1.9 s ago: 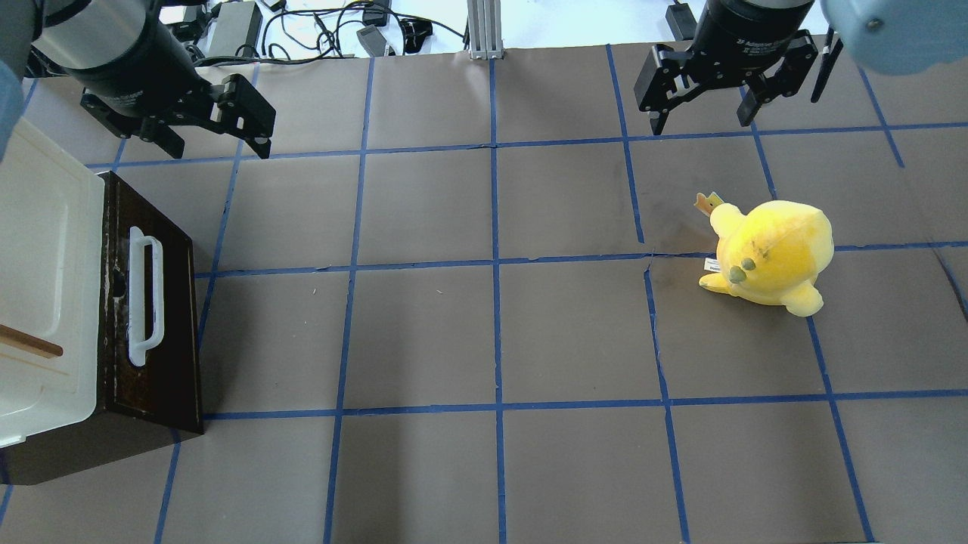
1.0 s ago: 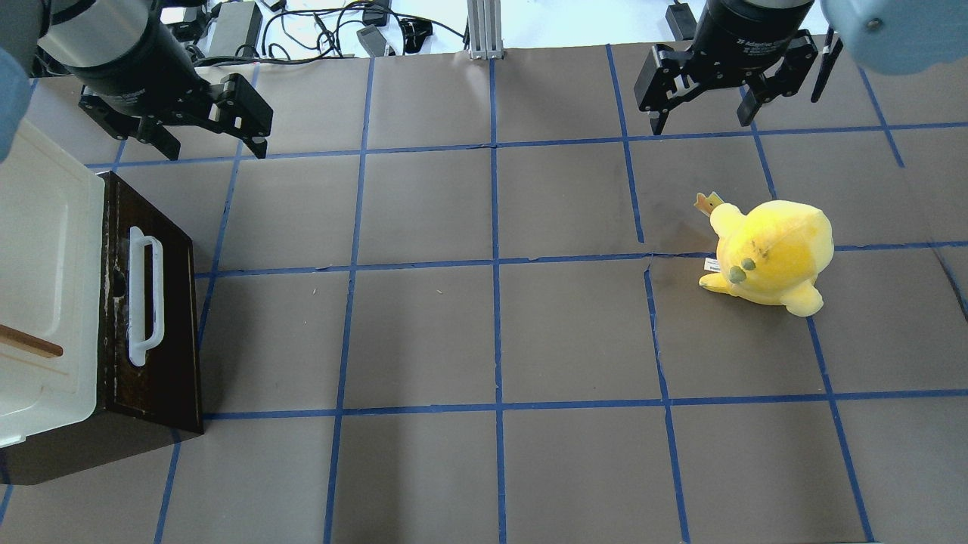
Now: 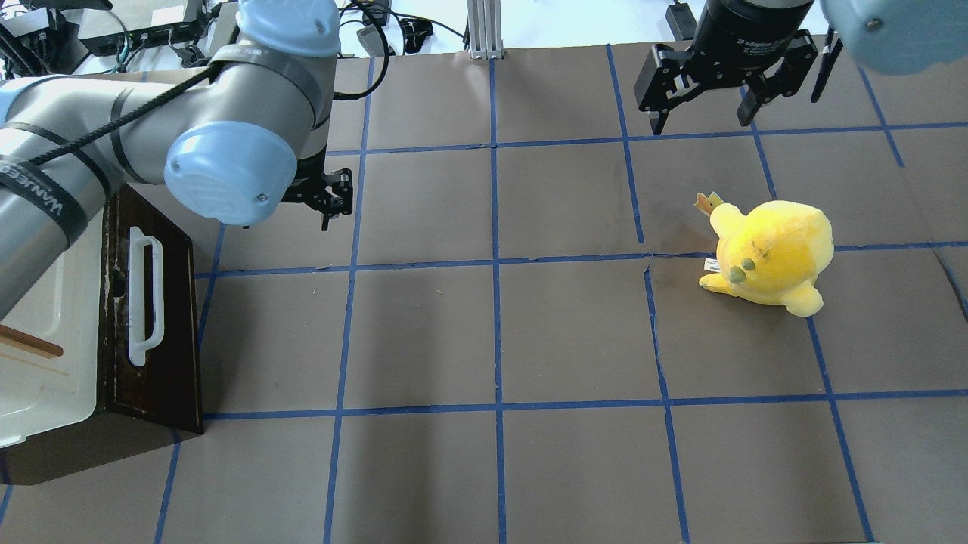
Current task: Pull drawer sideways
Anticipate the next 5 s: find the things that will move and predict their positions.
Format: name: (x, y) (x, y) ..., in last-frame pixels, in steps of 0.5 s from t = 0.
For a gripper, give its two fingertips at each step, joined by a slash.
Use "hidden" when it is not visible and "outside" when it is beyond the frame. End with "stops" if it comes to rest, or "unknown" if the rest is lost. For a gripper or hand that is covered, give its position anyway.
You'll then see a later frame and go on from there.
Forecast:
robot's left gripper: (251, 223)/(321, 225) (194, 235)/(260, 254) (161, 245)/(221, 271) (121, 252)/(177, 284) (127, 246)/(177, 278) (133, 253)/(171, 278) (134, 255)/(169, 278) (135, 258)/(167, 279) (138, 262)/(165, 278) (142, 266)/(161, 278) (145, 266)/(159, 275)

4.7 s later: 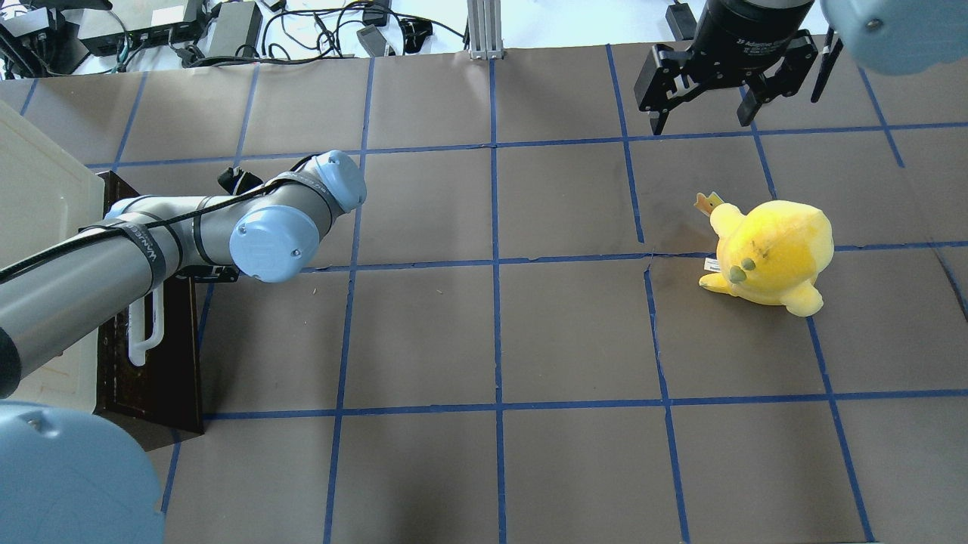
dark wooden drawer with white handle: (97, 299) (110, 298) (124, 296) (145, 296) (153, 295) (162, 294) (167, 293) stops
robot's left gripper: (143, 267)/(159, 277) (149, 265)/(162, 273) (168, 260)/(182, 269) (199, 253)/(212, 261) (206, 250)/(219, 259) (214, 247)/(227, 256) (223, 249)/(236, 258) (214, 244)/(245, 264) (217, 218)/(272, 251) (268, 198)/(334, 220) (267, 180)/(341, 184)

